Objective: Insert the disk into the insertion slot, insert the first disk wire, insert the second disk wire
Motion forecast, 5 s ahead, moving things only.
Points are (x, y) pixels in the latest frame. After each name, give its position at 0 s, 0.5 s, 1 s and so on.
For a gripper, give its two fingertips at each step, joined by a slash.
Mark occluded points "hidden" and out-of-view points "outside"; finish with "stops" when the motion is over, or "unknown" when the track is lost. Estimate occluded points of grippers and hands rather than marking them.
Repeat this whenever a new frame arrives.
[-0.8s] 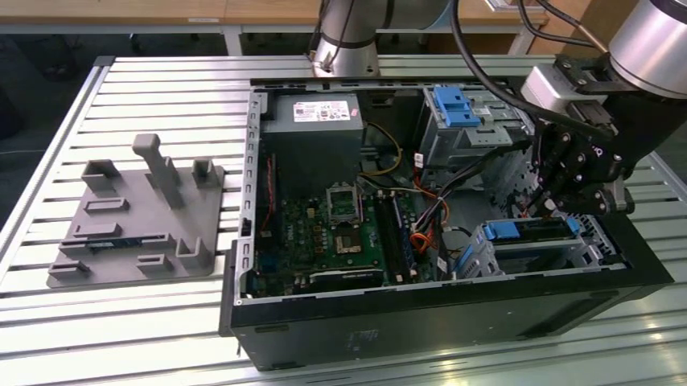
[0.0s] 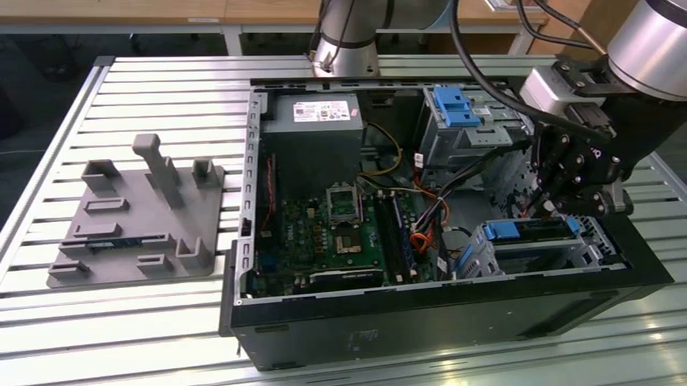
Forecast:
gripper: (534, 211)/(536, 215) (534, 213)/(536, 217) (534, 216)/(536, 219) (534, 217)/(536, 221) (534, 218)/(536, 222) (533, 220)/(535, 223) (533, 220)/(535, 224) (532, 222)/(534, 225) (532, 224)/(533, 228) (533, 214)/(540, 228) (541, 203)/(549, 217)

